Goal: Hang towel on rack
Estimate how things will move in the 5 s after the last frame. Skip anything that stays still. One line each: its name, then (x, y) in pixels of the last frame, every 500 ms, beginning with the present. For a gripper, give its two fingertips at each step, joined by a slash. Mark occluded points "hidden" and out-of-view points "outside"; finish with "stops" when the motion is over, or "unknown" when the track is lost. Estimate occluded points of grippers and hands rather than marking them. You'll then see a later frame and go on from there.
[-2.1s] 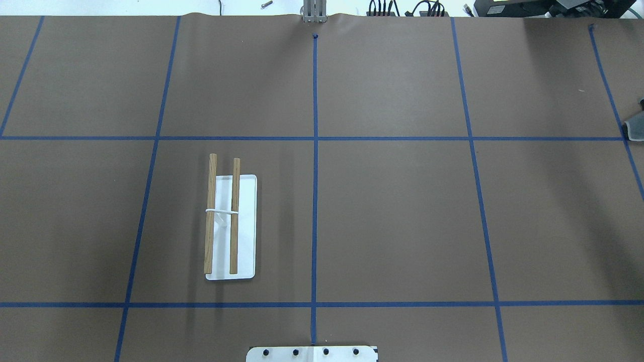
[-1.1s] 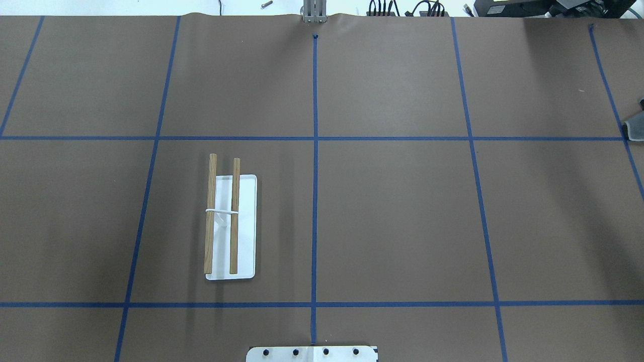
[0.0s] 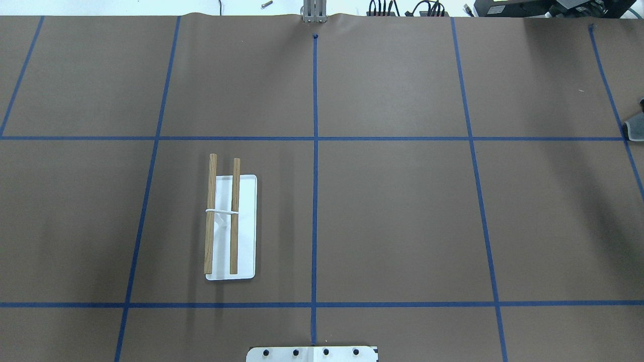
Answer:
blue towel: (636, 127) (636, 127) (636, 127) (636, 127) (632, 123) (606, 101) (567, 87) (489, 92) (411, 97) (363, 106) (324, 117)
robot's left gripper: outside outside outside outside outside outside (2, 85)/(41, 71) (134, 91)/(166, 58) (207, 101)/(235, 59) (247, 115)/(274, 70) (260, 112)/(286, 66)
robot's right gripper: (640, 112)/outside (630, 104)/outside (638, 117)/outside outside outside outside (591, 48)/(591, 47) (496, 48)/(496, 48) (410, 60)/(411, 60) (354, 72)/(354, 72) (330, 77)/(330, 77)

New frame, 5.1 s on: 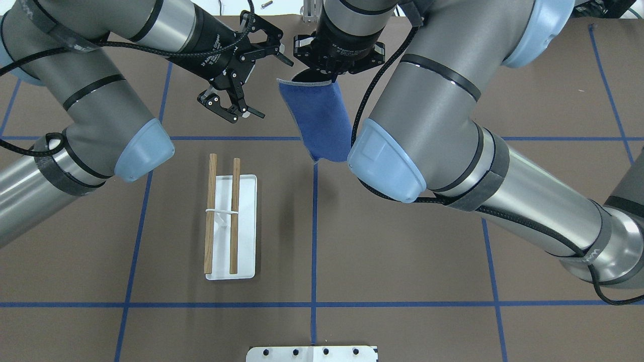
blue towel: (319, 119) (317, 125) (316, 127) (317, 129) (314, 131) (310, 133) (291, 148) (260, 174) (241, 185) (228, 188) (215, 190)
robot's left gripper: (261, 112)/(287, 66) (265, 101)/(288, 54) (271, 98)/(291, 50) (283, 111)/(300, 68) (295, 98)/(298, 91) (298, 94)/(299, 93) (285, 107)/(286, 106) (247, 156)/(247, 155) (212, 179)/(212, 179) (182, 172)/(182, 171) (173, 173)/(174, 172)
robot's right gripper: (329, 77)/(330, 77) (327, 83)/(327, 84) (323, 91)/(324, 91) (322, 90)/(323, 91) (323, 91)/(323, 91) (327, 96)/(340, 97) (371, 112)/(419, 114) (408, 116)/(460, 120) (444, 107)/(495, 111) (473, 106)/(523, 109) (493, 100)/(544, 102)

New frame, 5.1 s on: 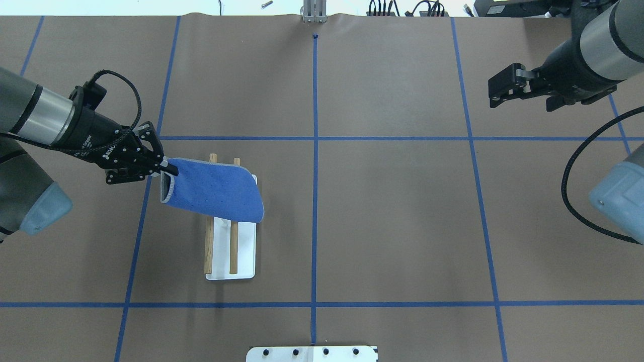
robot's left gripper: (173, 173)/(173, 172) (167, 176)/(168, 175) (149, 187)/(165, 170) (117, 169)/(139, 140) (47, 99)/(64, 66) outside/(2, 49) outside outside outside outside outside
robot's right gripper: (495, 99)/(546, 102) (504, 94)/(555, 97) (511, 89)/(561, 93) (527, 82)/(578, 85) (578, 71)/(628, 71) (625, 66)/outside outside outside outside outside outside

